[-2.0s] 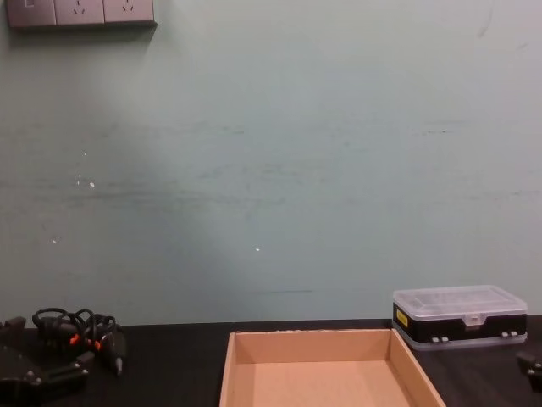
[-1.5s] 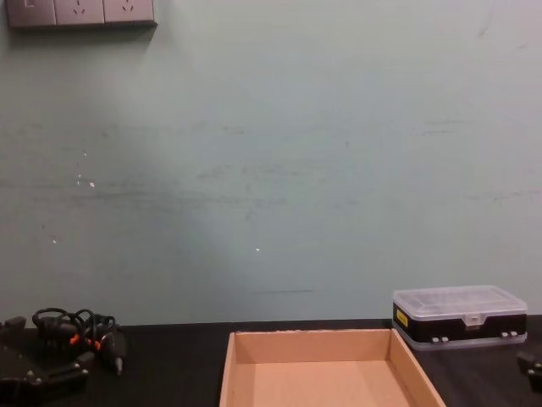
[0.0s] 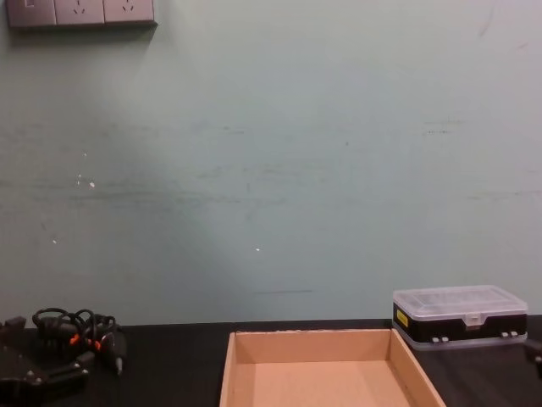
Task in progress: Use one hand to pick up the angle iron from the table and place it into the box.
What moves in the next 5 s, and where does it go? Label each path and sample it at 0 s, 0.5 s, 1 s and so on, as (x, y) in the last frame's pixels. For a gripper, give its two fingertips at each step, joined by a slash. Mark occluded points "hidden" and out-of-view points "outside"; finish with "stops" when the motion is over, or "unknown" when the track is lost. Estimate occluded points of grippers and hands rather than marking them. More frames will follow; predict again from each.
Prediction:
robot's right gripper: (531, 351)/outside outside outside outside outside outside outside outside outside outside outside

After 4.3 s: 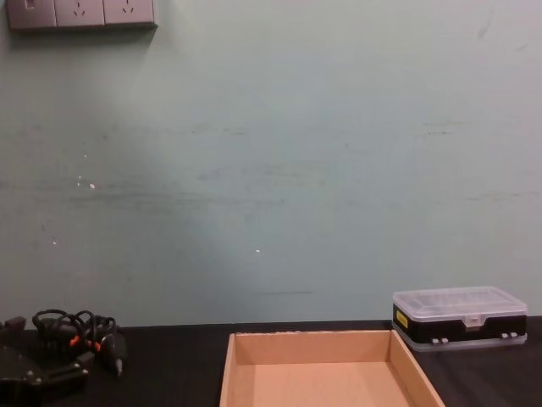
silver angle bracket: hidden hidden hidden hidden hidden (405, 330) (393, 350) (386, 370) (392, 376) (389, 389) (388, 395)
robot's right gripper: outside outside outside outside (441, 303)/(463, 284) (386, 316)/(408, 297) (367, 344)/(387, 327) (360, 367)/(380, 349) (365, 375)/(386, 357) (362, 379)/(395, 352) (366, 350)/(412, 315)

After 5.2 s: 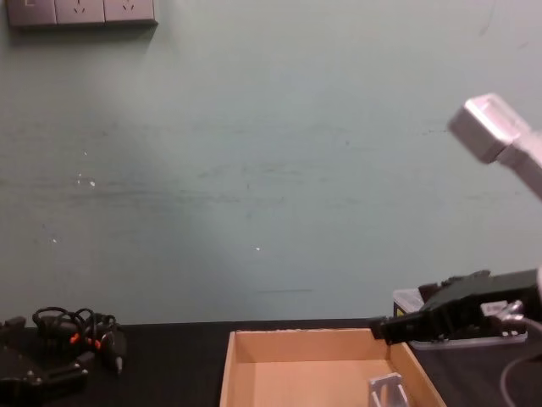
robot's right gripper: (374, 330)/(422, 296) (409, 301)/(460, 264) (444, 377)/(495, 334) outside outside outside outside outside outside outside (373, 338)/(399, 318)

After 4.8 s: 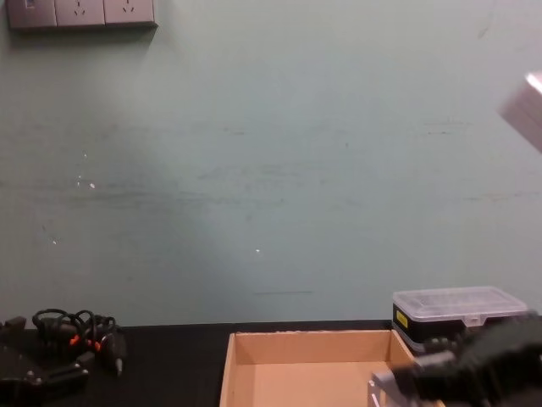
silver angle bracket: (413, 380) (357, 332) (331, 368) (326, 386) (327, 394) (336, 405) stops
robot's right gripper: (403, 380)/(429, 357) (346, 329)/(370, 310) (317, 367)/(340, 348) (312, 385)/(334, 365) (315, 391)/(337, 371) (312, 401)/(350, 367) (317, 373)/(365, 334) (346, 342)/(397, 305) (363, 352)/(415, 310) outside/(418, 402) outside

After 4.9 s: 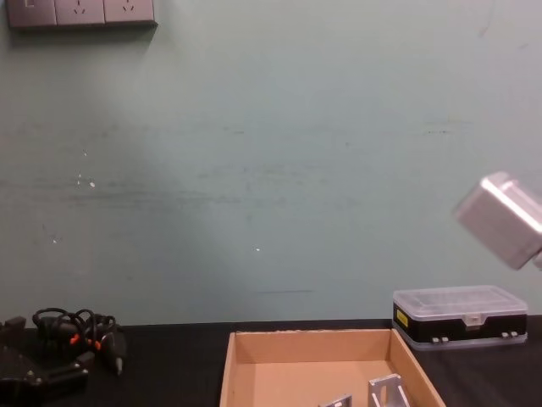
silver angle bracket: hidden hidden hidden hidden hidden hidden (356, 405) (375, 348) (353, 320) (316, 343) (305, 360)
robot's right gripper: outside outside outside outside outside outside outside (419, 341)/(424, 337) (385, 315)/(389, 312) (335, 345)/(339, 341) (325, 356)/(329, 352)

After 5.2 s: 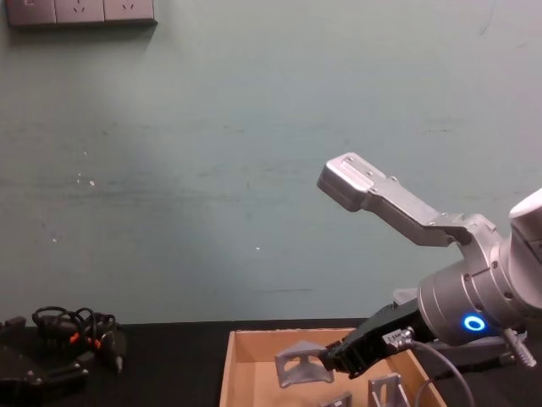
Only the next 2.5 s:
silver angle bracket: (303, 365) (314, 375) (319, 384) stops
robot's right gripper: (325, 360)/(328, 357) (332, 369)/(335, 365) (331, 373)/(345, 358) (329, 340)/(367, 310) (375, 322)/(426, 278) (423, 335)/(476, 284)

